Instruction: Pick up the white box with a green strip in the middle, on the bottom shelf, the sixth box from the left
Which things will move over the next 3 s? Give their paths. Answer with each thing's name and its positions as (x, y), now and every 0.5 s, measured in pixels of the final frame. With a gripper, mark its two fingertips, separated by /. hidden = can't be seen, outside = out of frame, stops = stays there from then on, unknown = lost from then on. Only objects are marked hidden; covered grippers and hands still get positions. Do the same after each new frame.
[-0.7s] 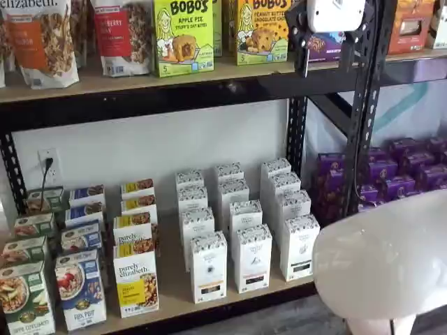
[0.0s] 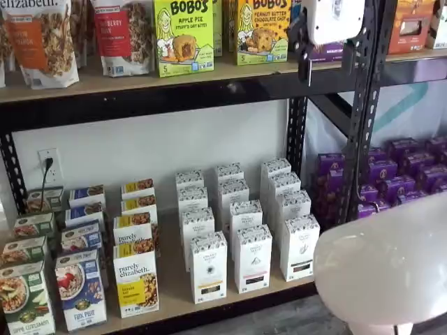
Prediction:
robot gripper: (309, 85)/(349, 75) (296, 124)/(335, 120) (295, 175)/(328, 172) (291, 216)/(322, 211) (284, 235)/(313, 230) (276, 249)/(305, 241) (273, 248)/(300, 241)

